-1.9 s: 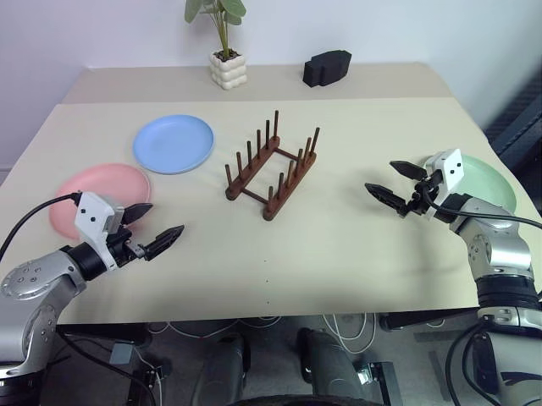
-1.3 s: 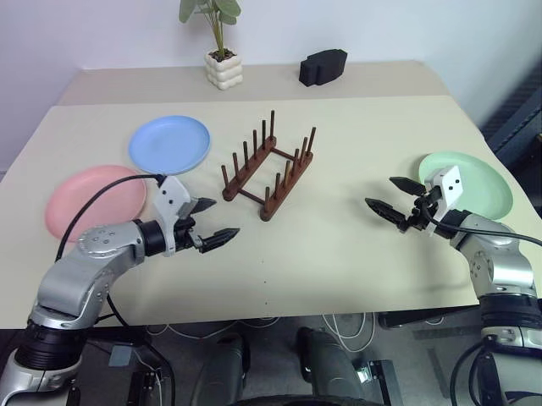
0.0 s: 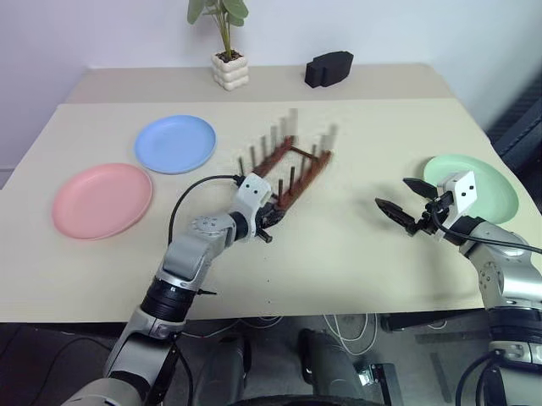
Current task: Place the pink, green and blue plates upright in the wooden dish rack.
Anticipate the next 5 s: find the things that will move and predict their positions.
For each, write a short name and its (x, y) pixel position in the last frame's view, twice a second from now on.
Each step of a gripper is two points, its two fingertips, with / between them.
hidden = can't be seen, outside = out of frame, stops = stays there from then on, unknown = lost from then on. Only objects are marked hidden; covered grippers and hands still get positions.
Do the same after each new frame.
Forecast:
wooden dish rack: (288, 165) (305, 174) (317, 186) (326, 196) (326, 196) (327, 196) (320, 186) (317, 177) stops
left gripper: (280, 206)/(285, 211) (279, 210)/(284, 218) (277, 214)/(282, 225) (274, 215)/(278, 233) (267, 232)/(271, 244) (285, 242)/(286, 246) (286, 223)/(288, 227) (276, 208)/(280, 211) (235, 185)/(249, 196) (108, 160)/(151, 166) (41, 215)/(69, 209)
right gripper: (402, 179)/(375, 199) (401, 192)/(375, 214) (399, 208)/(376, 232) (396, 221)/(375, 246) (381, 231)/(372, 243) (366, 234)/(365, 237) (357, 217)/(356, 220) (352, 208)/(351, 211) (343, 218)/(342, 222) (329, 221)/(328, 225) (323, 217)/(322, 220)

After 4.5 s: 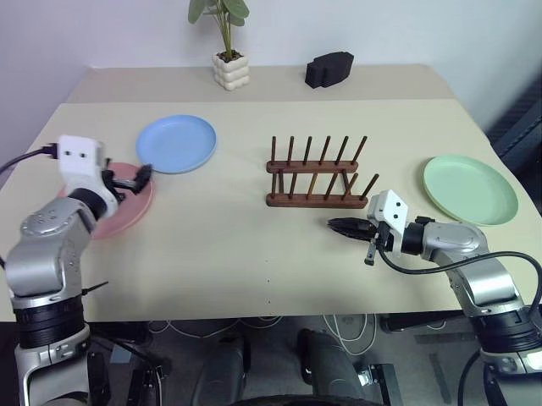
pink plate: (100, 201) (100, 201) (98, 200) (90, 120) (183, 95) (254, 89) (256, 83) (260, 75) (343, 24) (372, 75) (376, 107)
left gripper: (108, 160)/(151, 166) (41, 215)/(69, 209) (56, 219)/(60, 222) (32, 125)/(37, 129) (124, 79)/(131, 81) (197, 63)/(205, 64) (198, 55)/(207, 55) (149, 27)/(201, 23) (156, 93)/(200, 103) (213, 161)/(243, 182) (243, 187)/(267, 211)
right gripper: (329, 221)/(328, 225) (323, 217)/(322, 220) (324, 219)/(323, 222) (314, 186)/(311, 195) (279, 139)/(272, 174) (256, 125)/(249, 167) (252, 137)/(250, 158) (258, 139)/(259, 145) (343, 77)/(332, 86) (379, 100)/(372, 104) (388, 119)/(383, 121)

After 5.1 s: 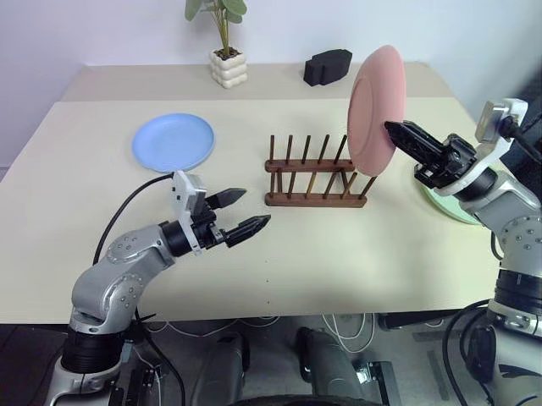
pink plate: (376, 111) (378, 119) (371, 142) (369, 147) (369, 147) (369, 147) (369, 147) (364, 150) stops
green plate: (468, 189) (468, 189) (468, 189) (468, 189) (468, 189) (468, 189) (499, 126) (460, 3) (354, 11) (300, 62) (308, 100)
left gripper: (246, 190)/(271, 215) (249, 193)/(273, 218) (251, 193)/(274, 220) (251, 191)/(275, 218) (256, 194)/(280, 222) (257, 195)/(280, 223) (261, 197)/(285, 226) (263, 198)/(287, 227) (263, 197)/(286, 225) (230, 184)/(256, 208) (225, 181)/(252, 206)
right gripper: (390, 121)/(384, 124) (392, 126)/(386, 128) (394, 131)/(388, 133) (454, 117)/(434, 117) (459, 167)/(429, 181) (434, 199)/(423, 206) (451, 153)/(447, 157) (402, 15)/(398, 25) (329, 51)/(319, 58) (299, 69)/(293, 71) (312, 78)/(307, 80)

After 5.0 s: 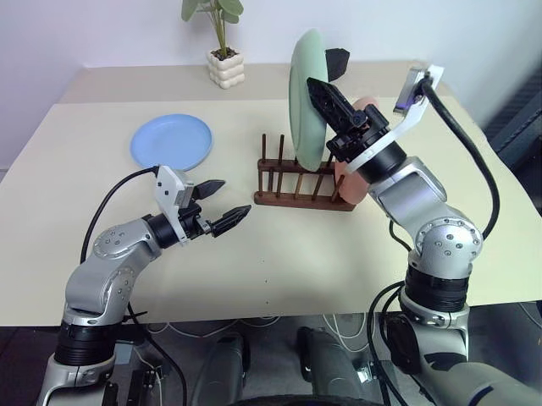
green plate: (308, 100) (314, 106) (321, 112) (323, 114) (324, 124) (318, 147) stops
blue plate: (173, 144) (173, 144) (173, 144) (173, 144) (173, 144) (173, 144) (173, 144) (173, 144) (173, 144) (183, 146) (167, 101)
left gripper: (225, 181)/(252, 206) (225, 181)/(251, 206) (225, 181)/(251, 206) (225, 181)/(251, 206) (225, 181)/(251, 206) (225, 181)/(251, 206) (215, 174)/(242, 195) (179, 162)/(208, 173) (127, 160)/(154, 161) (144, 158)/(148, 162) (116, 101)/(122, 101)
right gripper: (312, 78)/(307, 80) (320, 81)/(315, 83) (329, 83)/(324, 85) (330, 85)/(325, 87) (331, 96)/(327, 97) (326, 89)/(319, 90) (334, 84)/(316, 91) (336, 78)/(303, 106) (311, 88)/(280, 140) (311, 93)/(280, 144) (300, 90)/(271, 145)

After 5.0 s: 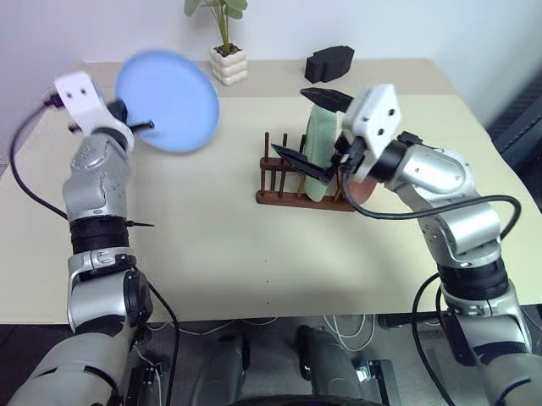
blue plate: (167, 101) (213, 30) (240, 36) (231, 34) (238, 26) (242, 13) hidden (279, 63) (279, 103) (279, 116) (276, 150)
left gripper: (116, 101)/(122, 101) (144, 17)/(152, 19) (167, 8)/(175, 10) (161, 7)/(169, 8) (152, 3)/(184, 2) outside (138, 156)/(175, 160) (180, 182)/(213, 203) (195, 196)/(224, 219) (194, 197)/(224, 220) (198, 200)/(227, 224)
right gripper: (300, 90)/(271, 145) (247, 93)/(237, 151) (244, 80)/(237, 134) (235, 99)/(238, 110) (239, 90)/(241, 101) (251, 61)/(251, 70) (284, 13)/(276, 15) (277, 73)/(271, 75) (276, 111)/(271, 113) (277, 119)/(272, 121) (277, 126)/(268, 127)

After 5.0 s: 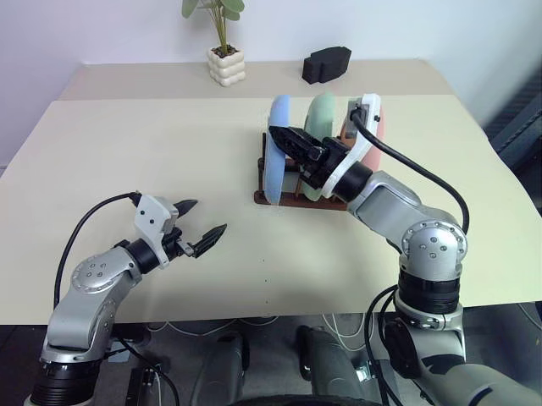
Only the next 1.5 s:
left gripper: (198, 200)/(227, 224) (200, 200)/(229, 223) (200, 198)/(229, 222) (166, 187)/(199, 205)
right gripper: (277, 126)/(268, 127) (292, 127)/(263, 127) (307, 74)/(270, 109) (467, 102)/(425, 124)

